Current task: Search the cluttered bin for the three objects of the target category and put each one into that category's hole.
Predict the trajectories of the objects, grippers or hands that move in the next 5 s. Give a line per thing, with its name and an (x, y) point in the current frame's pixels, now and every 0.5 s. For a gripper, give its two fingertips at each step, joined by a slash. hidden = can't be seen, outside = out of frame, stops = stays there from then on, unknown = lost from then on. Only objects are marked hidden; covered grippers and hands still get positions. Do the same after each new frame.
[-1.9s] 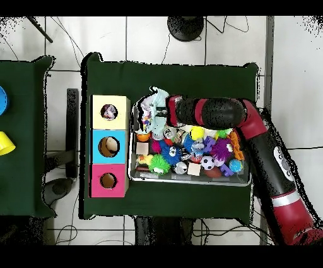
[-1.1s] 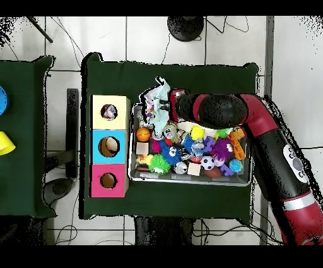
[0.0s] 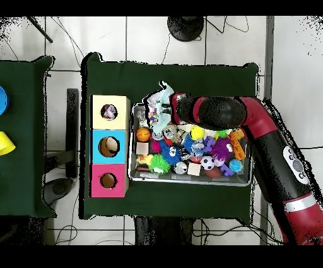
light blue cloth: (163, 108) (161, 112) (161, 127) (161, 133) (161, 122) (160, 120) (155, 121) stops
pink patterned cloth: (153, 110) (151, 113) (152, 129) (152, 134) (151, 119) (149, 114) (140, 118) stops
gripper: (161, 106)/(161, 106) (157, 112)/(157, 112) (157, 136)/(157, 136) (161, 136)/(161, 136) (157, 116)/(157, 116) (157, 111)/(157, 111) (159, 116)/(156, 106) (162, 116)/(159, 106) (164, 115)/(161, 104) (156, 98)/(153, 87) (137, 100)/(135, 89)

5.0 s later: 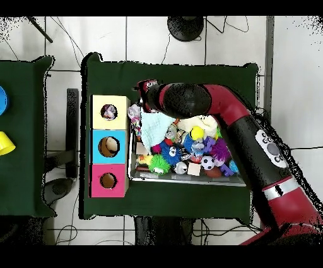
gripper: (137, 100)/(135, 89) (145, 107)/(144, 96) (158, 110)/(159, 99) (155, 109)/(159, 98) (152, 100)/(157, 90) (147, 105)/(151, 96) (143, 113)/(148, 104) (142, 118)/(146, 109) (141, 121)/(145, 112) (135, 127)/(139, 118) (130, 128)/(134, 119)

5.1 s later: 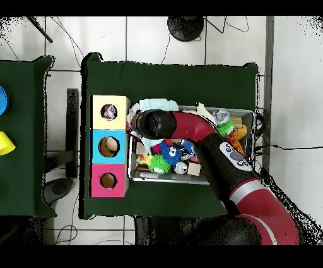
pink patterned cloth: (137, 119) (136, 119) (136, 119) (135, 116) (132, 109) (121, 104) (101, 103) (91, 104) (99, 108) (113, 110) (123, 105)
gripper: (129, 129)/(133, 120) (128, 126)/(130, 123) (128, 125)/(128, 125) (128, 118)/(128, 118) (128, 112)/(128, 112) (114, 109)/(114, 109) (91, 110)/(91, 110) (80, 111)/(80, 111) (90, 118)/(90, 118) (105, 122)/(105, 122) (114, 114)/(114, 114)

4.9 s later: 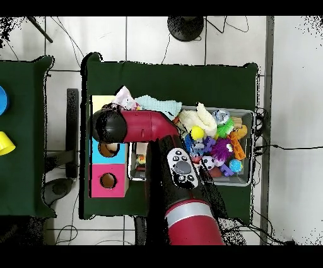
pink patterned cloth: (123, 105) (122, 103) (120, 103) (112, 105) (108, 108) stops
gripper: (112, 116)/(112, 116) (113, 111)/(113, 111) (112, 109)/(112, 109) (108, 107)/(108, 107) (106, 104)/(106, 104) (107, 104)/(107, 104) (108, 105)/(108, 105) stops

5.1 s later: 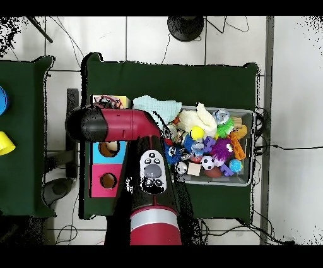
gripper: (108, 106)/(108, 106) (107, 105)/(107, 105) (107, 103)/(107, 103) (105, 105)/(109, 95) (105, 100)/(107, 95) (103, 92)/(103, 92) (109, 87)/(109, 87) (119, 88)/(119, 88) (122, 95)/(122, 95) (122, 95)/(122, 95) (118, 96)/(118, 96)

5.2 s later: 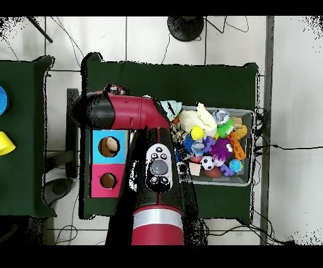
gripper: (116, 96)/(116, 96) (115, 96)/(115, 96) (113, 98)/(113, 98) (113, 103)/(113, 103) (116, 107)/(116, 107) (116, 107)/(116, 107) (116, 107)/(116, 107) (116, 107)/(116, 107) (115, 111)/(115, 111) (108, 113)/(108, 113) (102, 111)/(102, 111)

